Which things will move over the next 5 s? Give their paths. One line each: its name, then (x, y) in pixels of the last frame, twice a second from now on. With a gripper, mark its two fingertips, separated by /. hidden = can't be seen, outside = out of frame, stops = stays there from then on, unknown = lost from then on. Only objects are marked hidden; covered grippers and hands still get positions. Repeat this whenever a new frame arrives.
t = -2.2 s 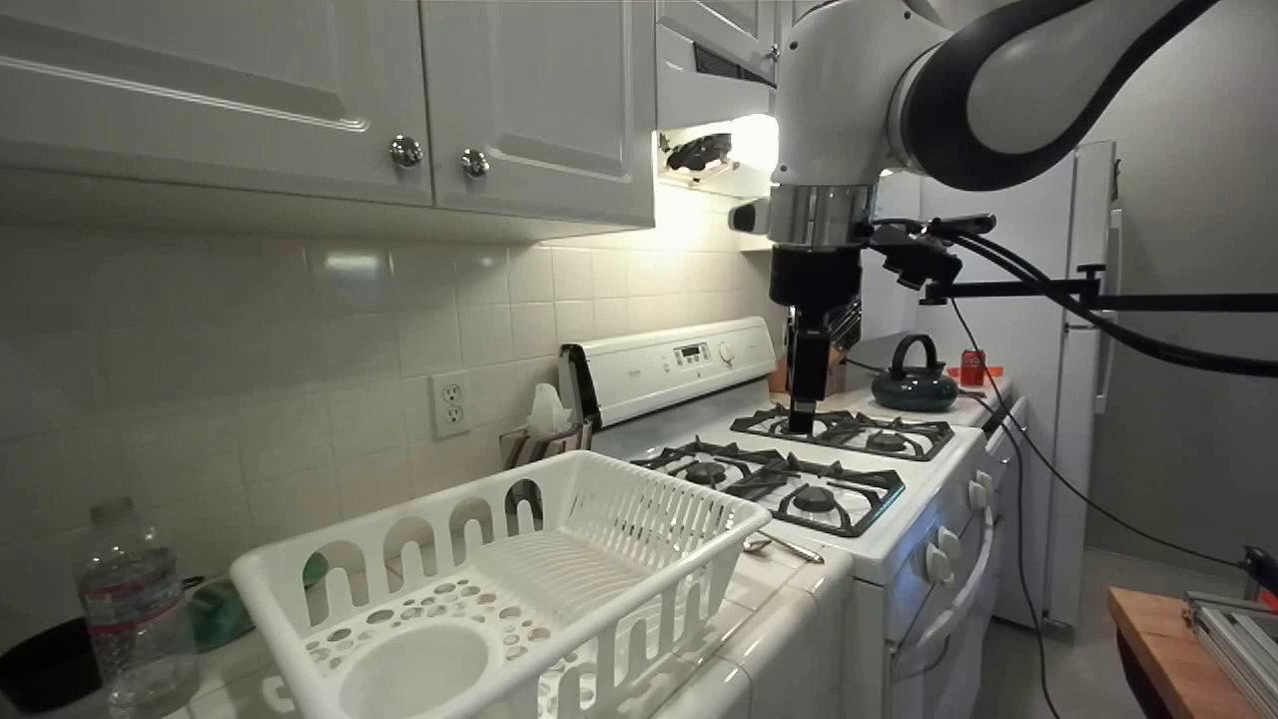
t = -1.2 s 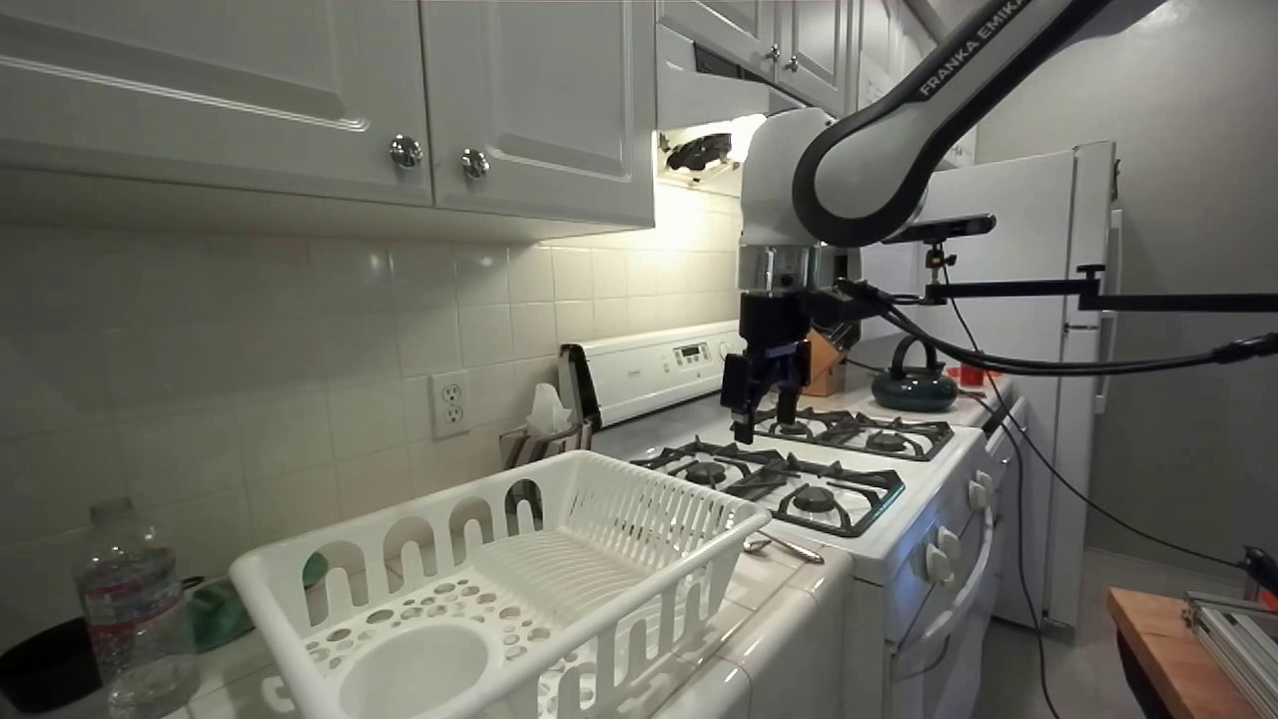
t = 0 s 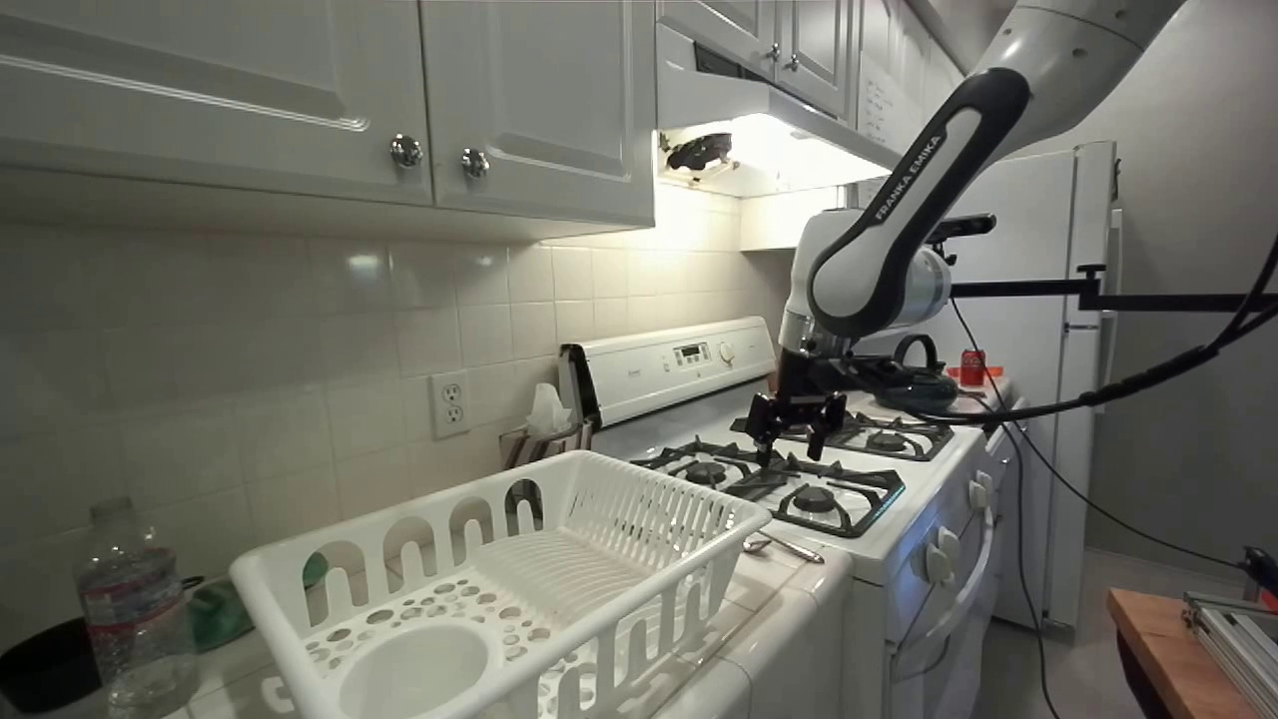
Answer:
large metal spoon: (763, 535) (763, 535) (763, 535) (763, 535) (763, 535) (763, 535) (761, 531) (757, 524) (753, 502) (736, 453) (690, 415)
gripper: (811, 459)/(764, 466) (803, 457)/(757, 464) (786, 471)/(742, 482) (778, 491)/(736, 504) (770, 505)/(729, 519) (762, 514)/(727, 526) (750, 522)/(736, 527) (735, 518)/(734, 519) (736, 504)/(734, 505) (729, 450)/(727, 450) (673, 409)/(671, 409)

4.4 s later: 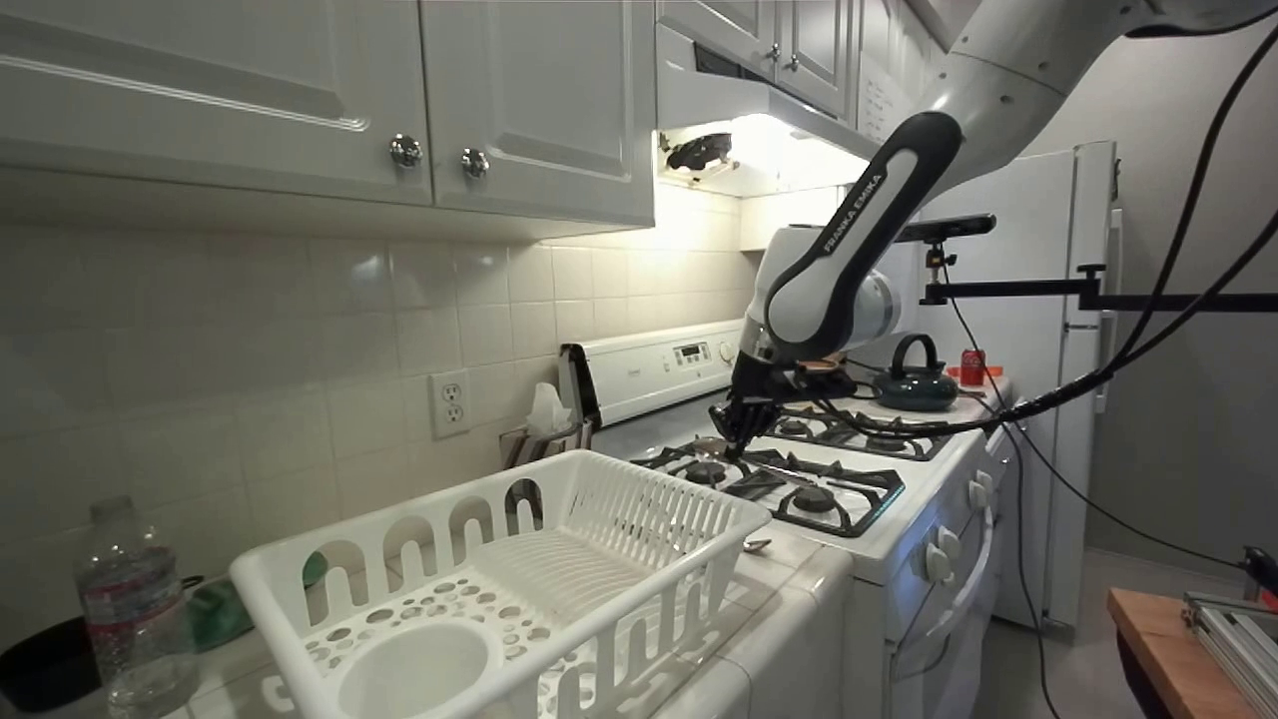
large metal spoon: (745, 461) (702, 418) (637, 415) (591, 417) (586, 416) (585, 415) (501, 407) (397, 446) (318, 494) (309, 535) (298, 563)
gripper: (733, 461)/(731, 462) (687, 414)/(685, 414) (619, 411)/(617, 411) (560, 410)/(557, 410) (565, 410)/(562, 410) (565, 410)/(562, 410) (487, 396)/(484, 396) (364, 435)/(360, 435) (288, 493)/(284, 493) (288, 528)/(284, 529) (268, 568)/(265, 569)

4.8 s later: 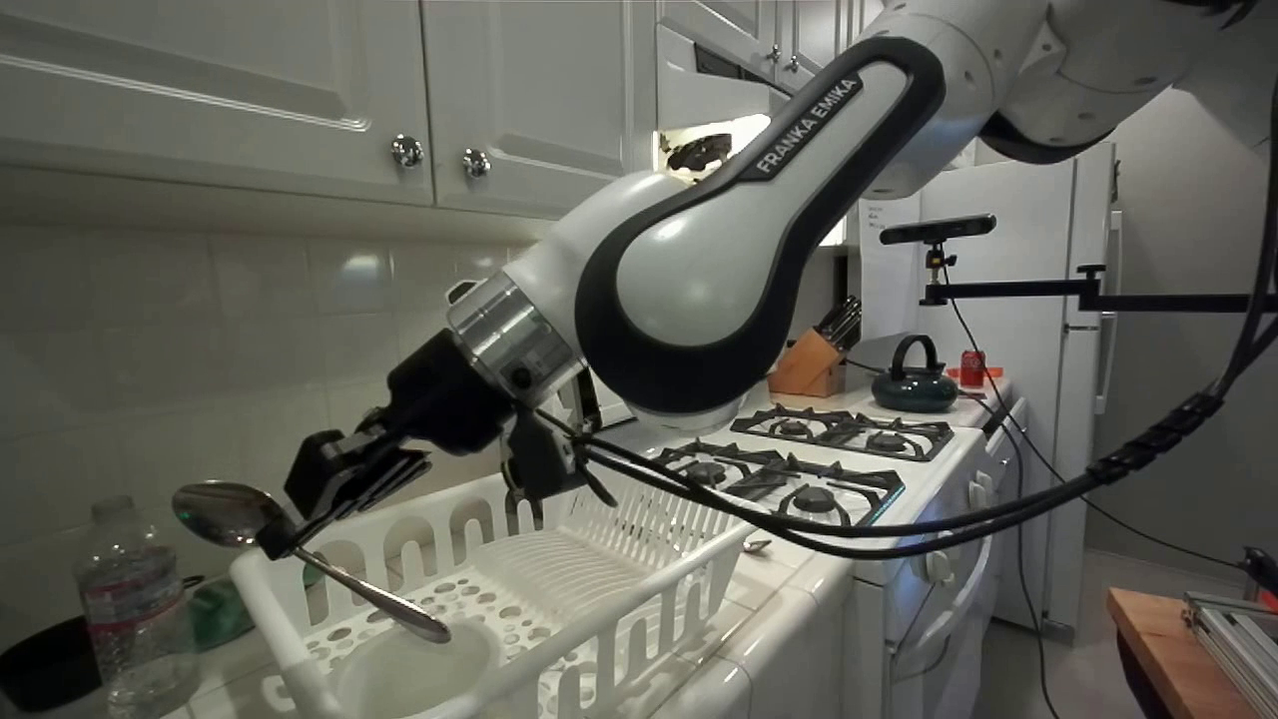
large metal spoon: (298, 553) (299, 578) (300, 605) (311, 653) (319, 681) stops
gripper: (273, 549)/(269, 550) (273, 581)/(269, 582) (273, 604)/(270, 606) (278, 620)/(272, 624) (309, 595)/(269, 627) (375, 496)/(316, 522) (479, 427)/(426, 437) (597, 407)/(548, 416) (609, 412)/(561, 423) (648, 405)/(594, 414) (690, 412)/(635, 417)

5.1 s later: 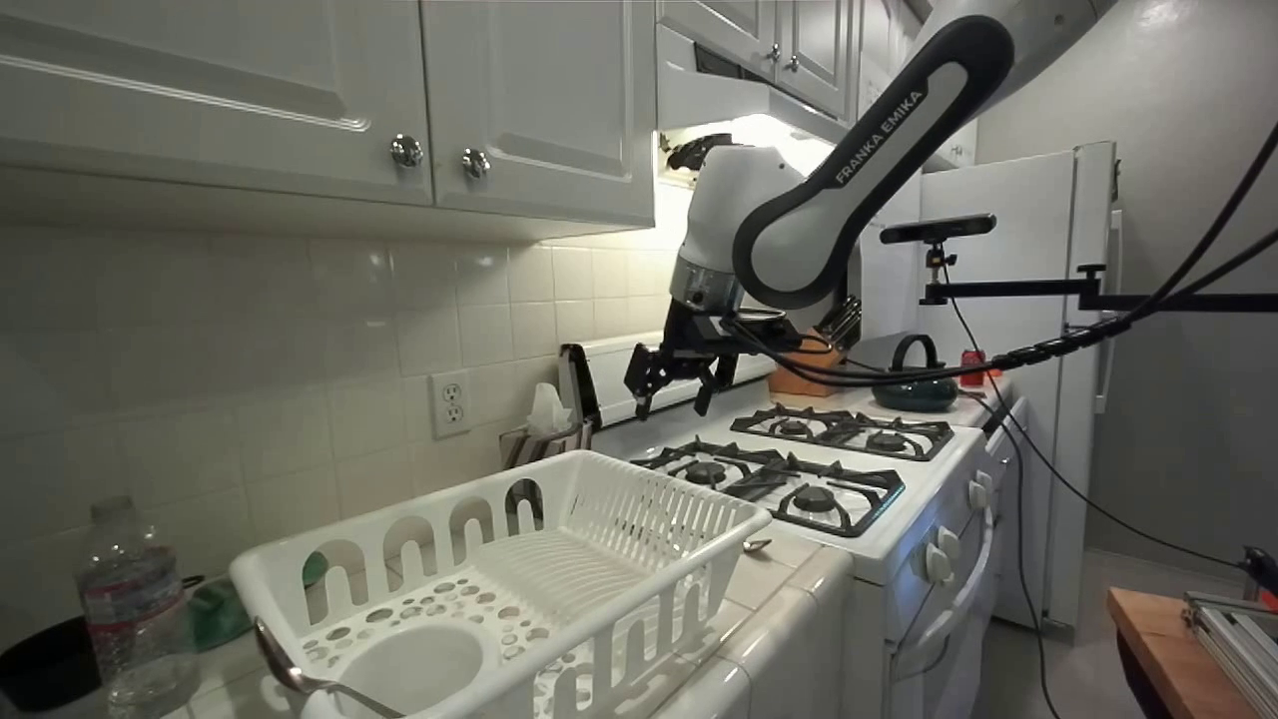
gripper: (697, 413)/(643, 418) (715, 425)/(664, 430) (716, 426)/(665, 431) (719, 434)/(672, 443) (725, 442)/(683, 453) (705, 466)/(662, 474) (697, 477)/(655, 487) (685, 488)/(644, 497) (673, 503)/(649, 509) (666, 509)/(660, 510) (658, 487)/(652, 489)

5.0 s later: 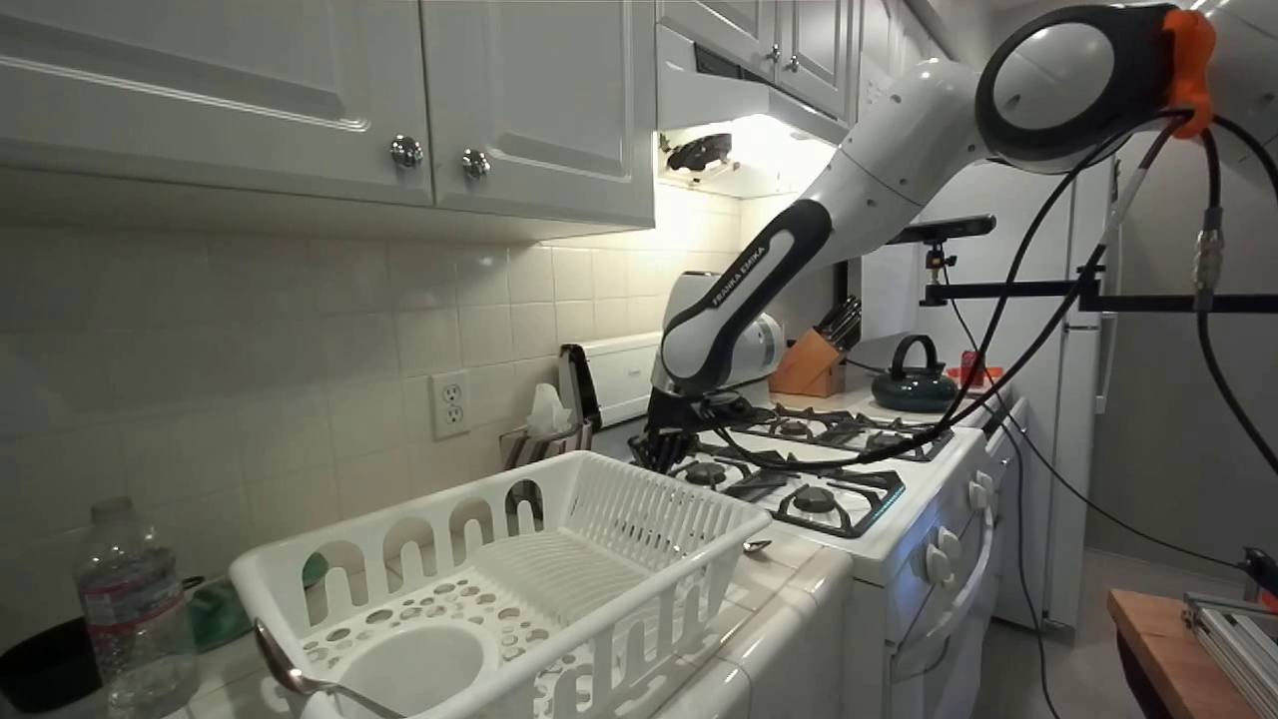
metal fork: (655, 485) (646, 444) (617, 440) (578, 451) (535, 468) (477, 495) (420, 524) (390, 543) (386, 554) (381, 564) (384, 569)
gripper: (658, 487)/(652, 489) (646, 444)/(641, 445) (619, 438)/(613, 440) (580, 450)/(574, 451) (527, 463)/(520, 465) (467, 487)/(458, 489) (401, 527)/(391, 530) (374, 543)/(366, 546) (383, 558)/(376, 561) (363, 565)/(356, 569) (368, 564)/(361, 569)

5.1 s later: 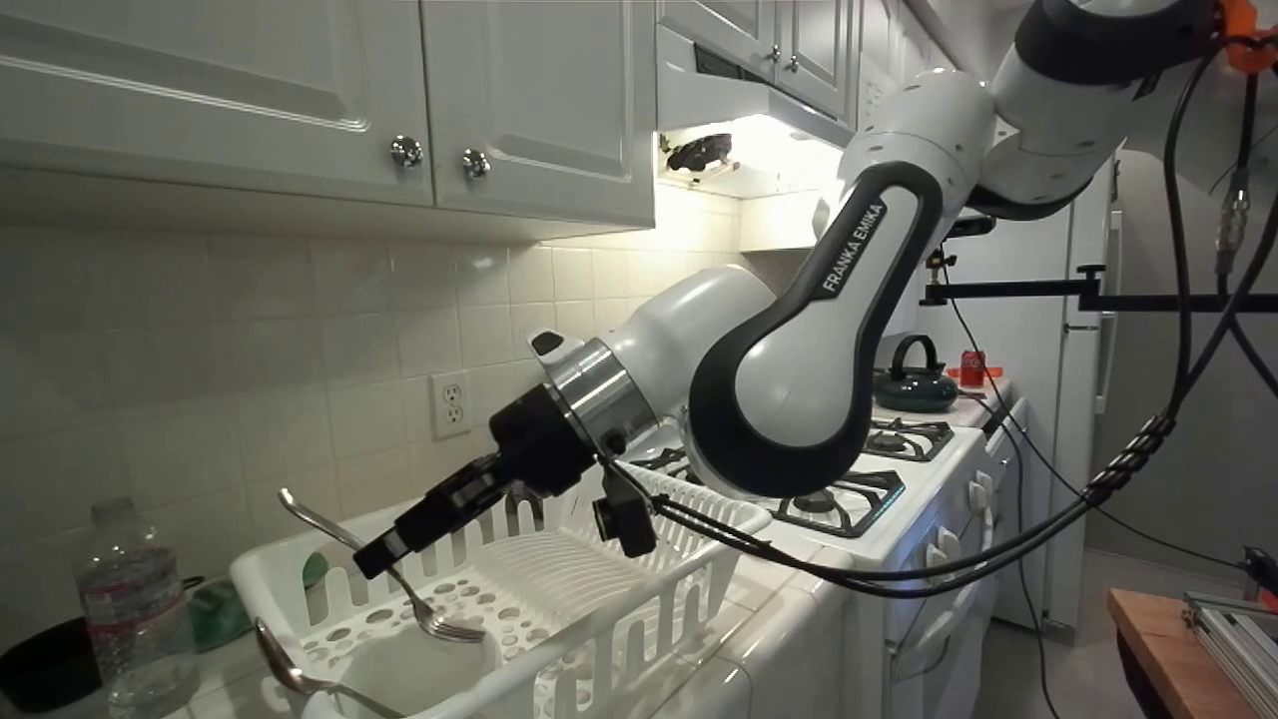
metal fork: (385, 569) (381, 579) (368, 609) (357, 651) (373, 646) stops
gripper: (369, 564)/(363, 569) (370, 577)/(364, 582) (356, 589)/(349, 595) (358, 579)/(335, 601) (396, 548)/(351, 590) (470, 489)/(431, 528) (567, 456)/(535, 493) (617, 453)/(583, 486) (651, 431)/(610, 450) (681, 420)/(636, 429) (706, 426)/(659, 430)

